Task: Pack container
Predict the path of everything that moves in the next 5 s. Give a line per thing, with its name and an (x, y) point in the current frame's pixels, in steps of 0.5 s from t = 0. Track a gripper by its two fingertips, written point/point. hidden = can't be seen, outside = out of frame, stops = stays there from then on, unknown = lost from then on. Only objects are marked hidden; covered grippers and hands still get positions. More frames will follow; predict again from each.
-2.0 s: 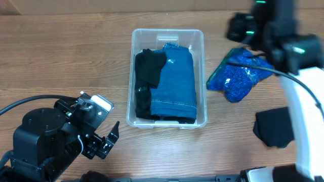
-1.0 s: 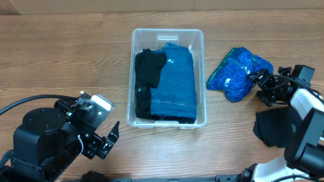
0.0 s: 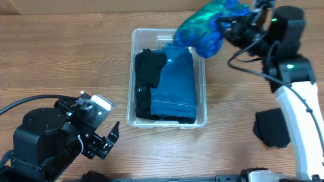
blue-green sequined cloth: (210, 28) (157, 41) (164, 53) (167, 59) stops
folded black cloth: (285, 125) (285, 125) (285, 125) (285, 125) (285, 125) (285, 125) (284, 124) (282, 118) (279, 112) (267, 100) (235, 74)
robot's right gripper: (215, 20)/(215, 21) (167, 29)/(167, 29) (158, 35)/(171, 56) (165, 47)/(165, 47) (163, 66)/(163, 66) (289, 90)/(289, 90) (298, 136)/(299, 137) (296, 125)/(295, 149) (286, 115)/(286, 116) (289, 101)/(289, 102) (237, 62)/(238, 62)

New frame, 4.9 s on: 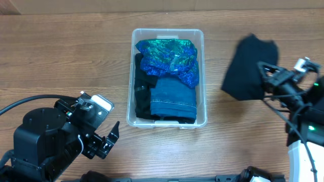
folded black cloth: (250, 68) (177, 98) (168, 98) (164, 99) stops
robot's right gripper: (259, 63)/(259, 64) (178, 91)/(178, 91) (168, 94)/(168, 93) (162, 100)/(163, 92) (175, 84)/(175, 84) (170, 94)/(170, 94) (262, 120)/(263, 120) (234, 149)/(262, 143) (220, 116)/(247, 105) (227, 114)/(255, 108) (227, 114)/(255, 108)

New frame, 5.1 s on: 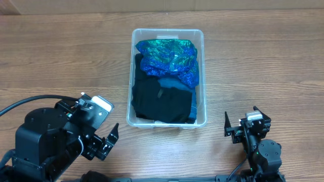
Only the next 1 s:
robot's left gripper: (85, 104)/(117, 126) (95, 106)/(124, 114) (104, 114)/(129, 119)

